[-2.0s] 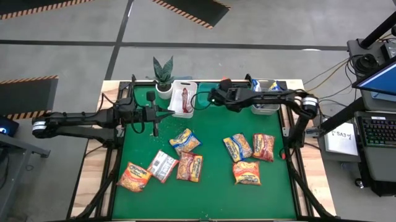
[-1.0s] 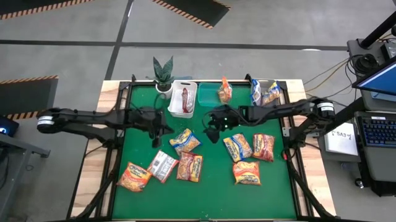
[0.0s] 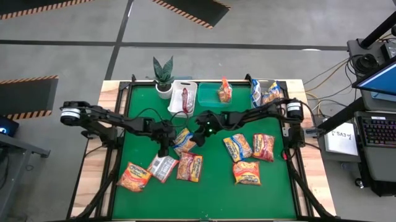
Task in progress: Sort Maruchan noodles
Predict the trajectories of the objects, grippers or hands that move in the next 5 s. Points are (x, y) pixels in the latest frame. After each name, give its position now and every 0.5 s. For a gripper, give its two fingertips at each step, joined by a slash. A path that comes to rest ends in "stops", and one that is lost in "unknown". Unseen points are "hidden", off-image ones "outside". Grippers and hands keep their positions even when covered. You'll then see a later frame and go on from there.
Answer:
blue noodle packet: (185, 142) (184, 142) (184, 143) (184, 143) (186, 140) (189, 135) (192, 129) (227, 102) (262, 99) (266, 100) (266, 102)
robot's left gripper: (174, 145)/(174, 145) (175, 145)/(175, 145) (176, 145)/(176, 145) (177, 145)/(177, 145) (176, 141)/(176, 141) (174, 129)/(174, 129) (170, 111)/(170, 111) (171, 109)/(171, 109) (171, 109)/(171, 109) (174, 111)/(174, 111) (175, 112)/(175, 112)
robot's right gripper: (189, 140)/(194, 133) (186, 143)/(190, 136) (186, 144)/(189, 137) (186, 143)/(187, 139) (186, 142)/(187, 139) (187, 138)/(188, 135) (195, 128)/(196, 124) (228, 104)/(230, 100) (255, 96)/(256, 91) (266, 99)/(264, 94) (262, 103)/(261, 99)

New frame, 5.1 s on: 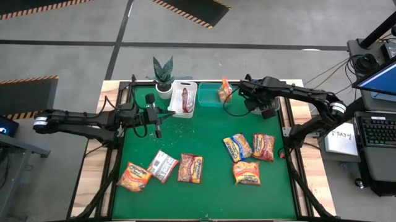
red noodle packet: (191, 168) (191, 168) (191, 168) (191, 168) (191, 168) (191, 168) (191, 168) (191, 166) (191, 156) stops
robot's left gripper: (175, 112)/(175, 112) (175, 112)/(175, 112) (175, 112)/(175, 112) (179, 116)/(179, 116) (179, 122)/(179, 122) (182, 137)/(182, 137) (185, 158)/(185, 158) (189, 160)/(189, 160) (192, 146)/(192, 146) (182, 156)/(182, 156) (184, 162)/(184, 162)
robot's right gripper: (262, 104)/(260, 100) (265, 109)/(262, 102) (261, 102)/(260, 90) (237, 106)/(241, 99) (216, 126)/(217, 119) (212, 146)/(212, 139) (211, 154)/(211, 148) (210, 150)/(210, 145) (210, 141)/(211, 137) (210, 137)/(214, 133) (202, 148)/(207, 142)

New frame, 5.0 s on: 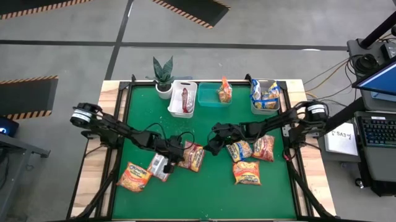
red noodle packet: (191, 156) (191, 157) (190, 158) (189, 159) (188, 157) (192, 143) (192, 138) (192, 137) (192, 137) (192, 135) (189, 130)
robot's left gripper: (184, 162)/(184, 162) (183, 162)/(183, 162) (183, 161)/(183, 161) (183, 161)/(183, 161) (181, 156)/(181, 156) (185, 144)/(185, 144) (187, 131)/(188, 140) (189, 129)/(191, 140) (191, 132)/(192, 141) (191, 135)/(192, 137) (190, 133)/(191, 135)
robot's right gripper: (202, 148)/(207, 142) (198, 150)/(202, 144) (190, 160)/(192, 153) (188, 160)/(189, 156) (188, 157)/(188, 155) (194, 144)/(194, 143) (196, 139)/(195, 138) (195, 139)/(195, 137) (195, 138)/(195, 137) (195, 139)/(194, 136) (198, 137)/(197, 129)

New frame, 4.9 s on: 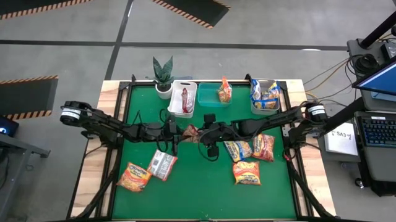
red noodle packet: (191, 134) (176, 105) (170, 94) (174, 94) (174, 95) (177, 99) stops
robot's left gripper: (191, 134)/(191, 135) (176, 107)/(177, 108) (166, 91)/(168, 92) (171, 96)/(173, 97) (173, 93)/(174, 93) (174, 97)/(176, 98) (173, 97)/(176, 99) (172, 93)/(177, 99) (183, 130)/(181, 138) (180, 124)/(180, 133) (182, 124)/(181, 132)
robot's right gripper: (197, 139)/(196, 131) (204, 117)/(206, 109) (211, 119)/(213, 110) (216, 109)/(219, 102) (218, 110)/(221, 103) (220, 111)/(222, 104) (220, 111)/(223, 104) (220, 111)/(223, 104) (218, 119)/(221, 113) (233, 146)/(237, 143) (237, 149)/(239, 147)

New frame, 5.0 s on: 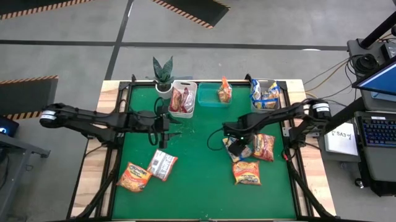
blue noodle packet: (237, 148) (207, 147) (207, 147) (207, 147) (207, 147) (206, 147) (206, 147) (205, 147) (205, 144) (206, 132) (219, 107)
robot's left gripper: (181, 123)/(181, 132) (188, 128)/(188, 136) (195, 142)/(194, 149) (194, 146)/(194, 148) (195, 146)/(195, 147) (195, 146)/(195, 147) (195, 145)/(195, 147) (196, 145)/(196, 147) (193, 142)/(193, 144) (189, 132)/(189, 133) (180, 117)/(180, 118)
robot's right gripper: (239, 149)/(241, 147) (215, 141)/(215, 141) (221, 145)/(223, 143) (220, 149)/(226, 144) (214, 149)/(220, 144) (207, 150)/(210, 145) (204, 148)/(206, 144) (205, 146)/(206, 145) (205, 144)/(205, 144) (207, 136)/(207, 136) (222, 106)/(222, 106)

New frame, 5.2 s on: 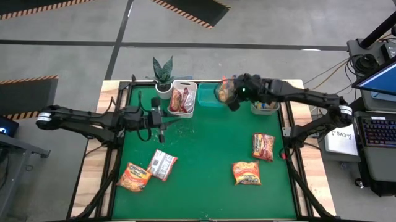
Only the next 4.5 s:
blue noodle packet: (226, 93) (259, 91) (264, 91) stops
red noodle packet: (264, 147) (264, 147) (264, 147) (264, 147) (264, 147) (264, 147) (264, 147) (264, 147) (240, 144) (210, 140)
robot's right gripper: (234, 92)/(234, 91) (261, 81)/(262, 81) (267, 88)/(267, 88) (262, 93)/(263, 92) (259, 93)/(264, 91) (258, 87)/(264, 85) (243, 110)/(246, 108) (254, 147)/(254, 147) (250, 146)/(250, 146) (222, 135)/(222, 135)

